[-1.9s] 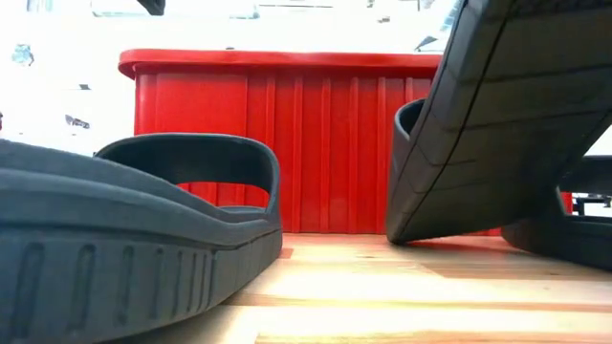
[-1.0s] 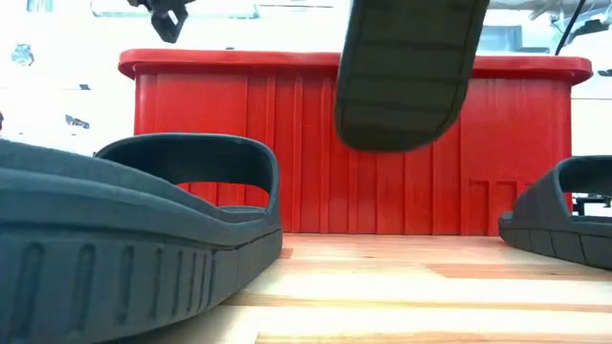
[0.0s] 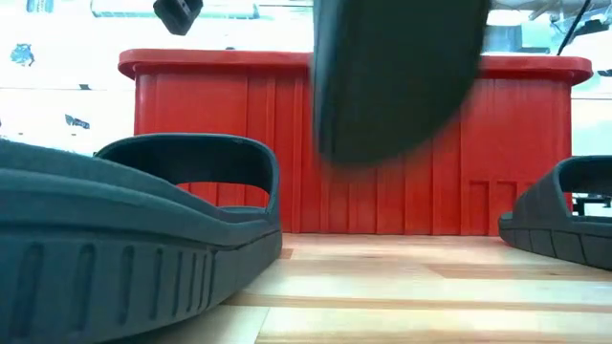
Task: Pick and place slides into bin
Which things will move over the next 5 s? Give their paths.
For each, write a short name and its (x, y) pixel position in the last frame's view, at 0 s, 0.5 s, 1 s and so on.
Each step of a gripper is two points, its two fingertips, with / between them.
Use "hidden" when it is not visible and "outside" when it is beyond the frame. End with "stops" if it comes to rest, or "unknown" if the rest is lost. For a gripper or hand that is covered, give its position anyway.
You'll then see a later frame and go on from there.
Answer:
black slide sandal: (397, 62) (453, 142) (497, 205) (497, 205) (497, 205) (497, 205) (497, 207) (497, 209) (498, 208) (493, 208) (473, 211)
robot's right gripper: outside outside outside outside outside outside outside outside outside outside (555, 146)/(523, 157)

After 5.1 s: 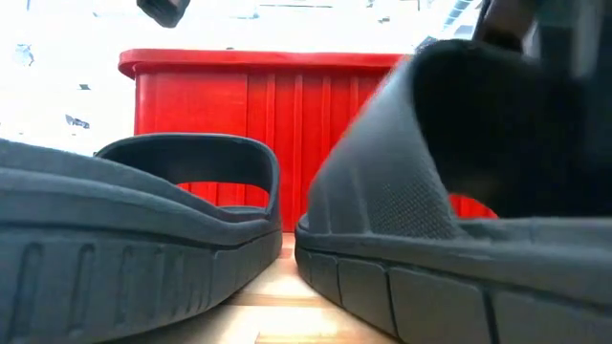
black slide sandal: (469, 212) (469, 198) (495, 134) (449, 57) hidden hidden hidden hidden hidden hidden hidden
robot's right gripper: (540, 184)/(519, 186) (539, 227)/(538, 227) (602, 87)/(602, 87) outside outside outside outside outside outside outside outside

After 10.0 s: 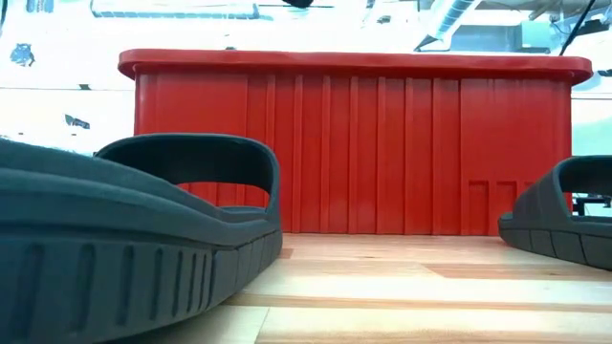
black slide sandal: (296, 1) (285, 15) (283, 66) hidden hidden hidden hidden hidden hidden hidden hidden
robot's left gripper: outside outside (268, 50)/(268, 51) (253, 78)/(253, 79) (237, 81)/(237, 83) (228, 108)/(227, 110) (229, 117)/(229, 118) (233, 122)/(232, 123) (234, 126)/(233, 128) (232, 128)/(231, 130) (226, 127)/(224, 131)

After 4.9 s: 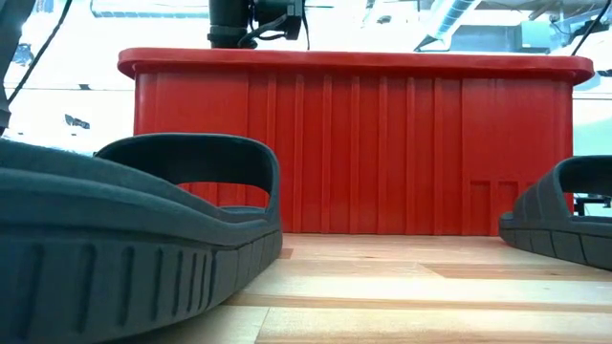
robot's left gripper: (228, 127)/(226, 131) (221, 126)/(217, 131) (219, 127)/(213, 132) (214, 129)/(207, 132) (209, 130)/(201, 131) (207, 129)/(197, 130) (238, 96)/(233, 102) outside outside outside outside

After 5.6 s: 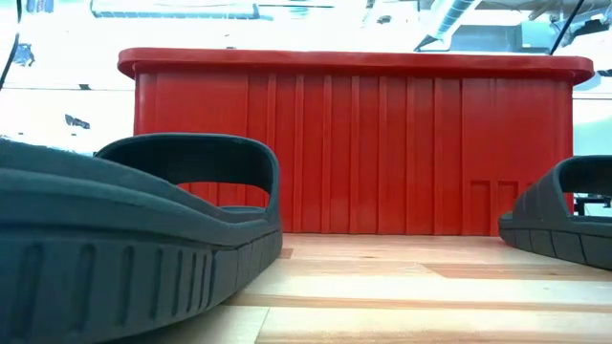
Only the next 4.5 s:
black slide sandal: (134, 234) (134, 234) (134, 234) (134, 234) (134, 234) (137, 237) (142, 243) (143, 246) (141, 245) (131, 188)

